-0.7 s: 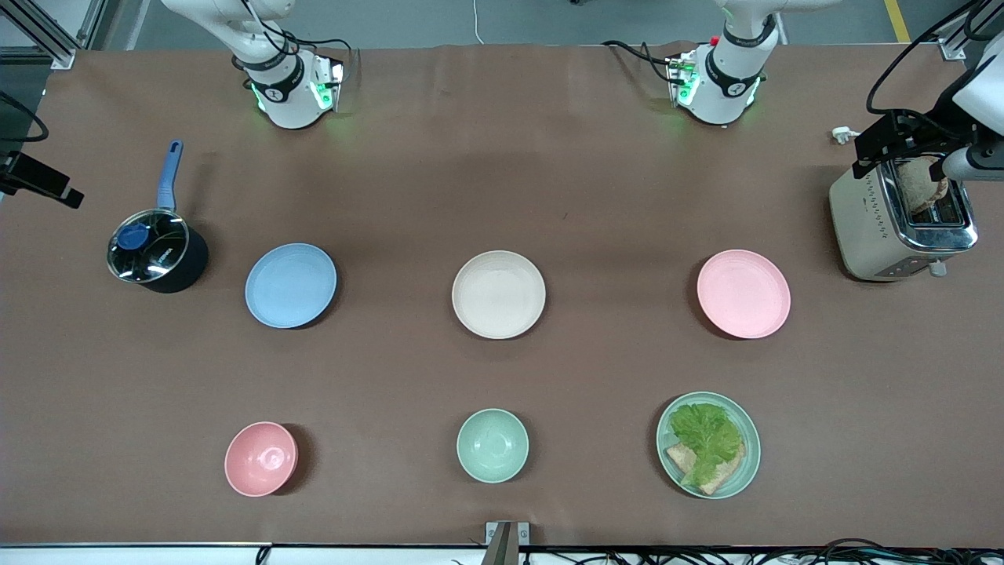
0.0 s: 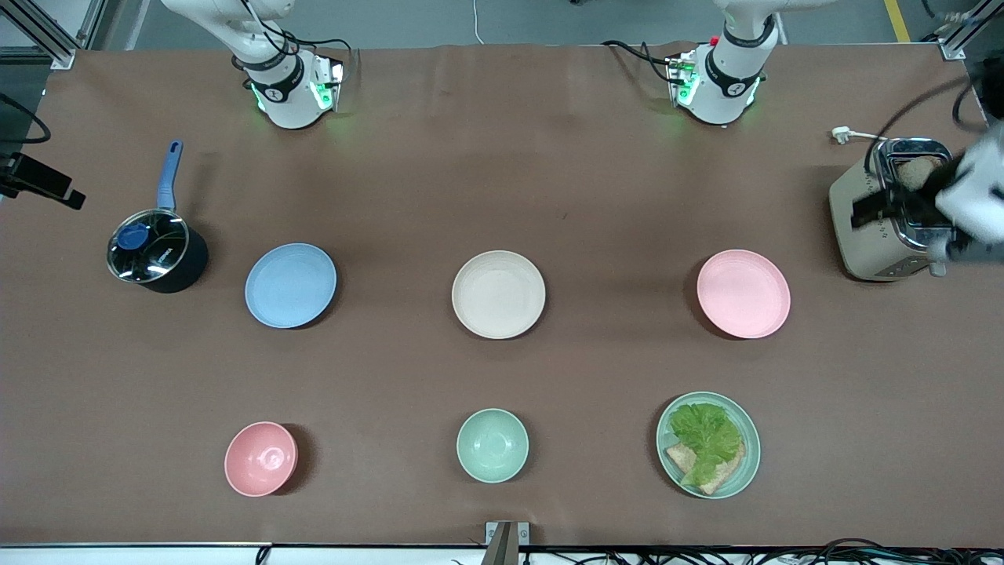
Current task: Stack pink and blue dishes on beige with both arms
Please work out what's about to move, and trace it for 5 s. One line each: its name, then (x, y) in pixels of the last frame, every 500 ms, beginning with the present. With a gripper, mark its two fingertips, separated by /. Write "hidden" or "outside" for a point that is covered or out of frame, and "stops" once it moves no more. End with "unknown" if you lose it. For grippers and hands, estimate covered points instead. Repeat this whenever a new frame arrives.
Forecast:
pink plate: (744, 293) (744, 293) (744, 293) (741, 295) (736, 298) (642, 289) (538, 279) (513, 287) stops
blue plate: (290, 286) (290, 286) (290, 286) (290, 286) (290, 286) (268, 281) (243, 277) (259, 281) (339, 295) (444, 294) (493, 290)
robot's left gripper: (855, 224)/(919, 224) (813, 297)/(861, 301) (790, 303)/(823, 313) (782, 305)/(797, 311) (783, 309)/(785, 310) (718, 300)/(720, 301) (581, 273)/(583, 273) (554, 279)/(556, 279) (542, 290)/(567, 288) (657, 307)/(710, 300) (795, 288)/(861, 285)
robot's right gripper: (17, 192)/(76, 203) (108, 267)/(154, 266) (194, 299)/(228, 293) (227, 295)/(256, 288) (243, 292)/(264, 288) (256, 289)/(259, 289) (218, 280)/(219, 280) (181, 272)/(183, 273) (290, 284)/(292, 285) (414, 280)/(416, 281) (455, 273)/(457, 274)

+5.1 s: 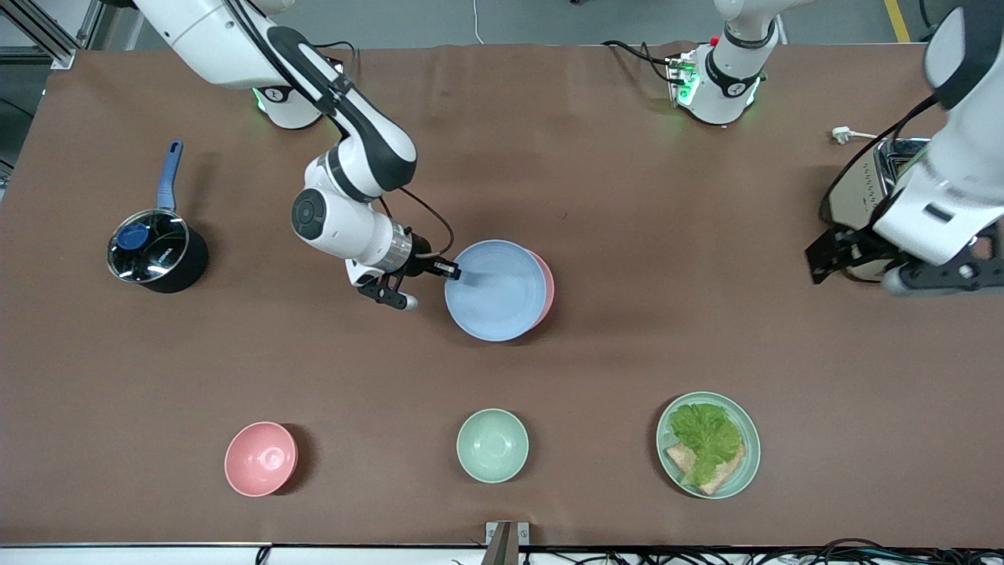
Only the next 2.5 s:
robot's left gripper: (817, 278)/(886, 276) (847, 209)/(923, 207) (870, 186)/(945, 188) (879, 176)/(954, 177) (863, 174)/(934, 177) (827, 174)/(896, 175)
robot's right gripper: (456, 275)/(459, 276) (465, 269)/(467, 269) (456, 265)/(471, 269) (404, 283)/(438, 293) (247, 263)/(292, 279) (77, 226)/(126, 244)

